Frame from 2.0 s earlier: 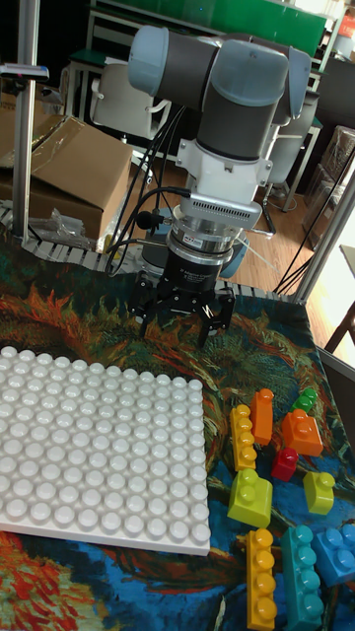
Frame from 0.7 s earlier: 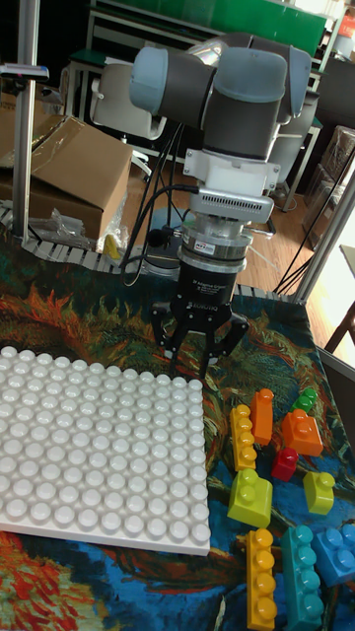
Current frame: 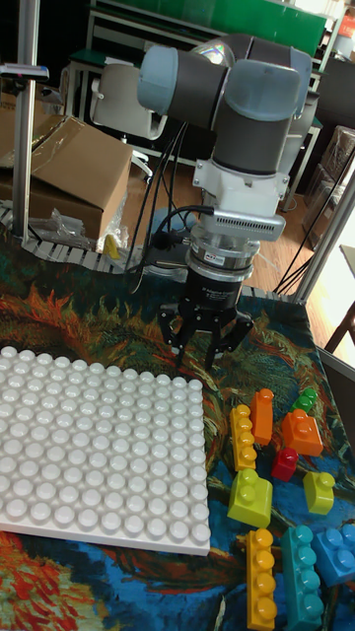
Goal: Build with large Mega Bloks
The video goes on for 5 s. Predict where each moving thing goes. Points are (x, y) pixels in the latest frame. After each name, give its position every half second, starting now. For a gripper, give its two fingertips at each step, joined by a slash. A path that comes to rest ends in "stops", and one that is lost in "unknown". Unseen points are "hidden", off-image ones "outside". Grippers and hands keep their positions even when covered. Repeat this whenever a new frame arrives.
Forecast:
black two-finger gripper: (178, 366)/(208, 370) (187, 369)/(218, 373) (196, 372)/(227, 376) (207, 381)/(240, 384) (224, 397)/(257, 400) (240, 412)/(275, 416) (253, 429)/(291, 434) (260, 447)/(307, 454) (274, 466)/(319, 473) (275, 468)/(320, 475) (277, 465)/(322, 473)

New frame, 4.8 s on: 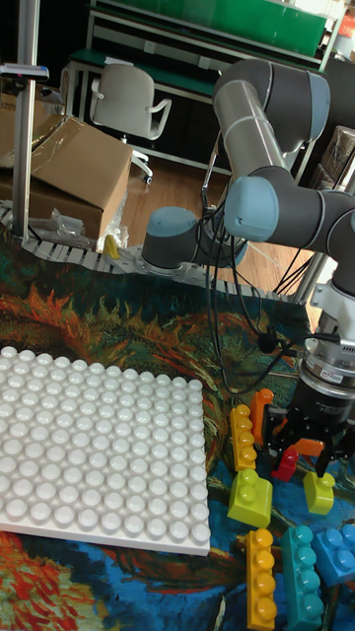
black two-finger gripper: (275, 470)/(320, 477) (281, 459)/(326, 467) (278, 449)/(322, 458) (270, 440)/(311, 450) (274, 439)/(315, 449) (279, 438)/(320, 449) (278, 443)/(318, 453) (275, 451)/(315, 461) (272, 455)/(310, 464) (269, 451)/(306, 462) (270, 451)/(307, 463)

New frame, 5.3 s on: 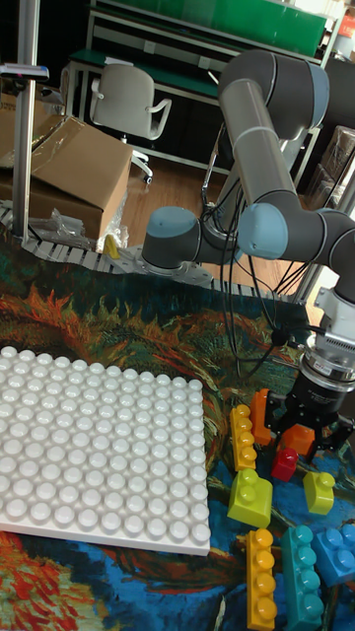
small red block: (285, 465) (288, 462) (291, 460) (294, 455) (294, 443) (283, 434) (273, 426) (253, 419) (229, 412) (211, 405) (188, 397)
black two-finger gripper: (272, 451)/(308, 463) (277, 451)/(309, 460) (284, 449)/(309, 456) (290, 446)/(309, 451) (290, 435)/(309, 439) (280, 427)/(299, 430) (269, 418)/(289, 421) (248, 411)/(268, 414) (224, 404)/(243, 406) (206, 397)/(225, 399) (182, 389)/(202, 391)

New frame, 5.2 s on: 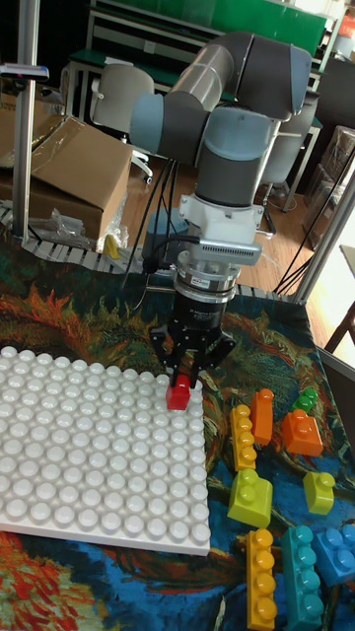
small red block: (179, 393) (189, 391) (195, 388) (199, 380) (201, 376) (201, 376) (201, 376) (200, 375) stops
black two-finger gripper: (173, 386)/(192, 388) (183, 383)/(202, 386) (189, 380)/(208, 383) (193, 372)/(212, 374) (194, 369)/(213, 371) (194, 368)/(213, 370) (194, 368)/(213, 369) (193, 367)/(212, 369) stops

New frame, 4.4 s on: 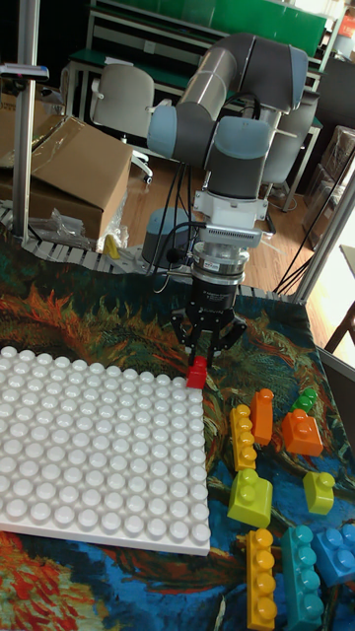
small red block: (197, 373) (198, 373) (199, 372) (198, 373) (198, 373) (198, 373) (198, 374) (197, 375) (196, 378) (196, 380) (195, 381)
black two-finger gripper: (191, 365)/(209, 367) (192, 365)/(210, 367) (192, 365)/(210, 366) (191, 365)/(209, 366) (191, 365)/(210, 367) (192, 366)/(210, 368) (191, 367)/(210, 368) (191, 368)/(209, 369) (190, 371)/(208, 372) (190, 373)/(208, 375) (190, 375)/(208, 376)

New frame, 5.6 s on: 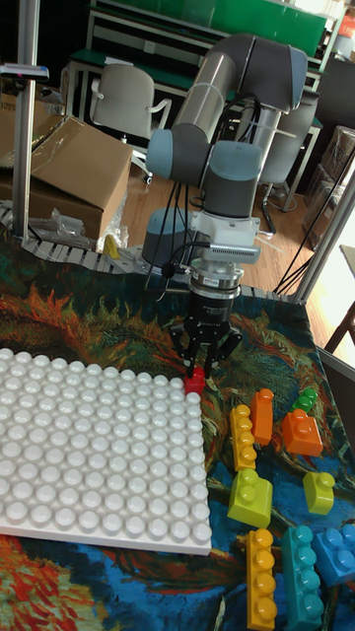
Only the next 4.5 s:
small red block: (195, 382) (194, 381) (195, 382) (196, 383) (196, 381) (196, 379) (197, 376) (199, 373) (203, 369) (205, 367)
black two-finger gripper: (190, 377)/(207, 378) (189, 376)/(207, 377) (190, 377)/(208, 377) (191, 377)/(208, 378) (191, 376)/(209, 376) (191, 373)/(209, 374) (191, 370)/(210, 371) (193, 367)/(211, 368) (198, 363)/(216, 363) (200, 360)/(218, 360)

